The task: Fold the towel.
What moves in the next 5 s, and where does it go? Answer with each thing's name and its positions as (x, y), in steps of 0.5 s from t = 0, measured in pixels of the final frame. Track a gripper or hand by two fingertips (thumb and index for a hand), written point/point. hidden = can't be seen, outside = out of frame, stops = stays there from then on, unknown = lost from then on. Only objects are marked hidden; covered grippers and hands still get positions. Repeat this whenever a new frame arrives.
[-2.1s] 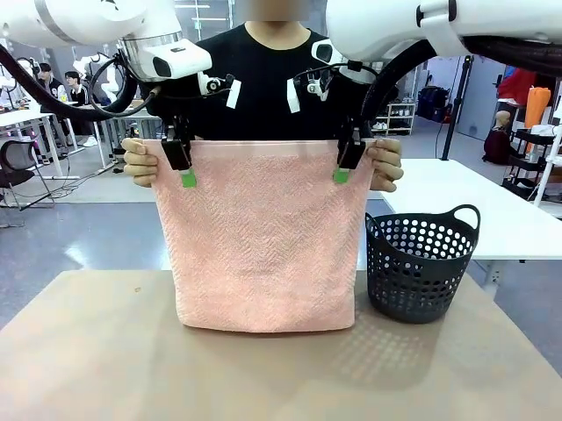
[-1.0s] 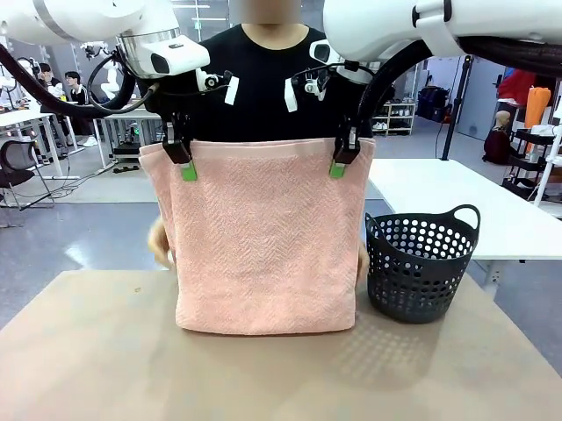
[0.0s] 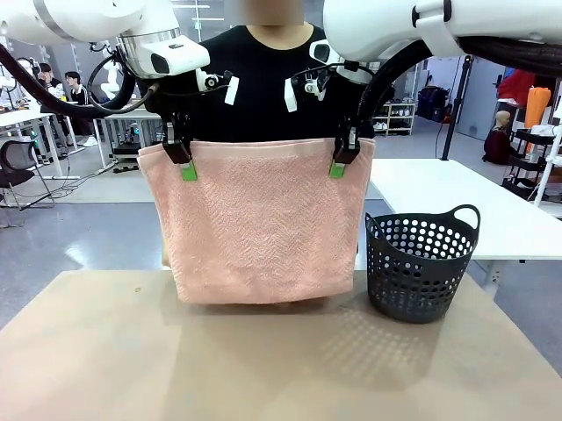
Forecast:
pink towel: (258, 220) (258, 189) (258, 184) (257, 185) (257, 194) (257, 196) (257, 199) (258, 199) (260, 197) stops
hand on the left: (183, 260)/(177, 273) (165, 128)/(162, 139) (168, 124)/(165, 135) (164, 127)/(158, 139) (151, 139)/(142, 152) (148, 143)/(148, 157) (145, 147)/(154, 161) (145, 148)/(156, 161) (146, 147)/(158, 160) (144, 146)/(160, 159) (128, 142)/(159, 158)
hand on the right: (339, 258)/(342, 272) (360, 125)/(362, 134) (356, 125)/(360, 134) (357, 130)/(363, 141) (365, 141)/(370, 154) (366, 142)/(364, 155) (367, 144)/(359, 156) (368, 144)/(358, 157) (370, 144)/(360, 156) (375, 142)/(361, 153) (390, 146)/(359, 153)
robot's left gripper: (192, 179)/(192, 178) (192, 179)/(192, 178) (192, 179)/(192, 178) (192, 179)/(192, 178) (192, 179)/(192, 178) (192, 179)/(193, 178) (192, 179)/(193, 178) (192, 179)/(192, 178) (189, 178)/(195, 157) (188, 167)/(192, 145) (162, 101)/(156, 82)
robot's right gripper: (334, 176)/(334, 177) (334, 176)/(334, 177) (334, 176)/(334, 177) (334, 176)/(334, 177) (334, 175)/(334, 177) (334, 176)/(334, 177) (334, 176)/(334, 177) (334, 174)/(335, 178) (334, 157)/(336, 182) (341, 146)/(342, 170) (369, 83)/(365, 99)

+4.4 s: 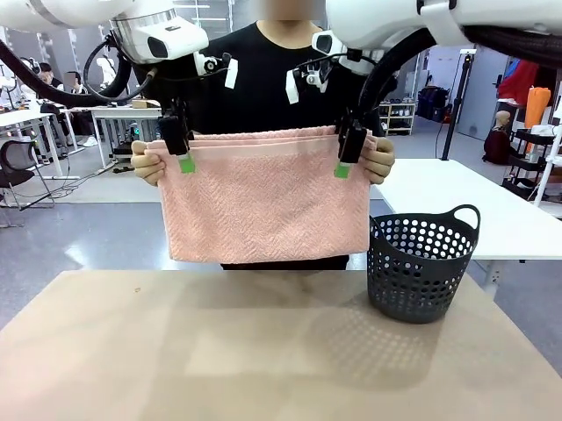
pink towel: (263, 195) (262, 194) (257, 198) (243, 225) (238, 271) (238, 310) (245, 307) (250, 302) (261, 300) (287, 300) (290, 302)
hand on the left: (148, 147)/(160, 160) (131, 142)/(159, 158) (116, 144)/(155, 161) (125, 183)/(149, 199) (158, 253)/(151, 270) (179, 301)/(153, 316) (194, 294)/(163, 302) (197, 283)/(172, 288) (227, 275)/(213, 278) (304, 275)/(297, 288) (273, 265)/(269, 276)
hand on the right: (372, 141)/(362, 153) (387, 146)/(360, 153) (389, 153)/(353, 157) (347, 181)/(332, 192) (323, 235)/(322, 252) (313, 282)/(325, 296) (314, 286)/(329, 293) (317, 286)/(331, 291) (319, 284)/(331, 290) (324, 282)/(331, 287) (315, 283)/(328, 291)
robot's left gripper: (189, 171)/(193, 149) (173, 117)/(170, 97) (71, 62)/(49, 48) outside stops
robot's right gripper: (338, 152)/(340, 176) (357, 94)/(355, 113) (448, 63)/(434, 73) (549, 66)/(526, 75) (551, 77)/(528, 88) stops

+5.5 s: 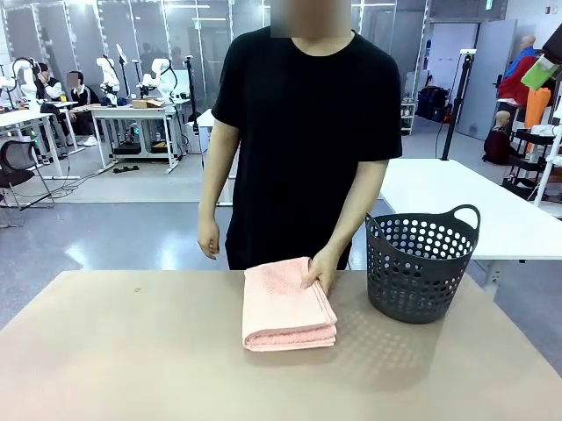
pink towel: (287, 305) (274, 346) (273, 355) stops
black perforated basket: (419, 266) (419, 266) (419, 266) (419, 266) (410, 235) (401, 204) (398, 179) (419, 174) (440, 169) stops
hand on the left: (216, 252)/(214, 259) (210, 261)/(208, 268) (184, 270)/(180, 280) (199, 276)/(194, 289) (245, 267)/(245, 275) (292, 258)/(296, 262) (331, 250)/(340, 251) (342, 247)/(351, 247) (353, 244)/(363, 244) (353, 253)/(363, 254) (365, 261)/(374, 261)
hand on the right: (303, 286)/(323, 296) (297, 323)/(318, 332) (307, 313)/(322, 321) (333, 250)/(335, 255) (352, 216)/(354, 223) (370, 182)/(372, 190) (388, 155)/(389, 165) (400, 154)/(401, 167) (413, 153)/(413, 170) (374, 199)/(375, 203) outside
robot's left gripper: outside outside outside outside (74, 203)/(41, 200) (143, 267)/(111, 271) (159, 283)/(128, 290) (159, 283)/(128, 290) (183, 296)/(153, 307) (211, 324)/(181, 339) (227, 332)/(201, 349)

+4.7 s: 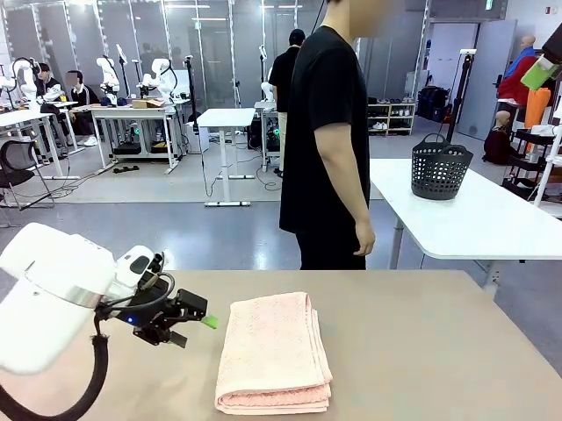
pink towel: (273, 355) (273, 355) (273, 355) (278, 355) (282, 355) (283, 354) (283, 354) (284, 353) (215, 339) (147, 325) (106, 340)
hand on the left: (356, 254)/(364, 254) (371, 266)/(381, 265) (368, 269)/(379, 268) (363, 247)/(372, 246) (353, 235)/(361, 234) (354, 239)/(363, 239) (360, 239)/(368, 238) (360, 243)/(369, 242) stops
robot's left gripper: (218, 326)/(190, 343) (235, 335)/(211, 353) (251, 337)/(229, 357) (257, 340)/(251, 347) (253, 345)/(253, 345) (255, 341)/(252, 344) (255, 341)/(252, 343) (255, 336)/(253, 339) (212, 304)/(210, 307) (136, 293)/(134, 296) (82, 320)/(79, 323)

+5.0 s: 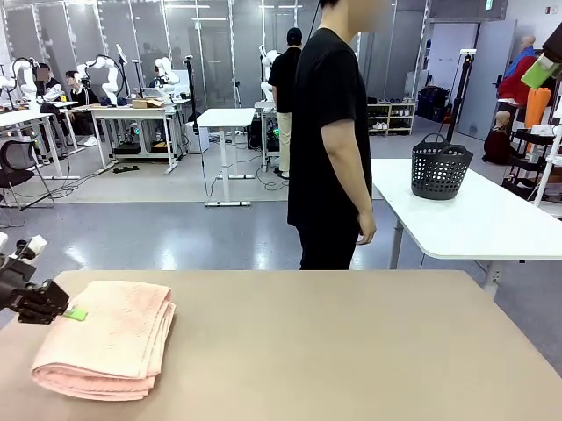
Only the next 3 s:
pink towel: (106, 340) (89, 339) stops
hand on the left: (357, 243)/(366, 242) (357, 242)/(366, 241) (357, 242)/(366, 241) (357, 242)/(366, 241) (355, 242)/(365, 240) (352, 238)/(361, 237) (347, 235)/(357, 234)
robot's left gripper: (82, 320)/(79, 323) (64, 326)/(54, 333) (62, 327)/(46, 336) (52, 313)/(25, 324) stops

